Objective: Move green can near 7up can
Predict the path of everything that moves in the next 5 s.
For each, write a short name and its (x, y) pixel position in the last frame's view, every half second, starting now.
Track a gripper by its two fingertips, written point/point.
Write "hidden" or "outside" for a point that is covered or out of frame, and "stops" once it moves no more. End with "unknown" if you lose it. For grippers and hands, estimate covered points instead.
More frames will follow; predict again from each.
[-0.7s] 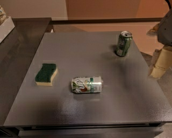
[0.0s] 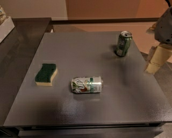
green can: (124, 44) (124, 44) (124, 44) (124, 44) (124, 44) (124, 43) (124, 43) (123, 42) (123, 42) (126, 51) (124, 53)
robot gripper: (146, 74)/(146, 32) (139, 65)/(145, 30) (132, 57)/(144, 27) (125, 52)/(135, 30) (120, 49)/(129, 31) (118, 47)/(125, 32) (119, 45)/(123, 36) (119, 44)/(122, 35) (119, 46)/(122, 34) (123, 55)/(125, 42) (121, 57)/(123, 44)

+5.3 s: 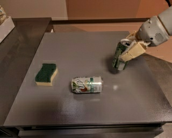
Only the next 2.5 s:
green can: (122, 54) (119, 59) (116, 63) (114, 66) (112, 68) (111, 69)
robot gripper: (120, 59)/(121, 45) (117, 63)/(118, 49) (114, 68)/(115, 53) (113, 72)/(113, 54) (114, 77)/(111, 52) (116, 81)/(109, 50)

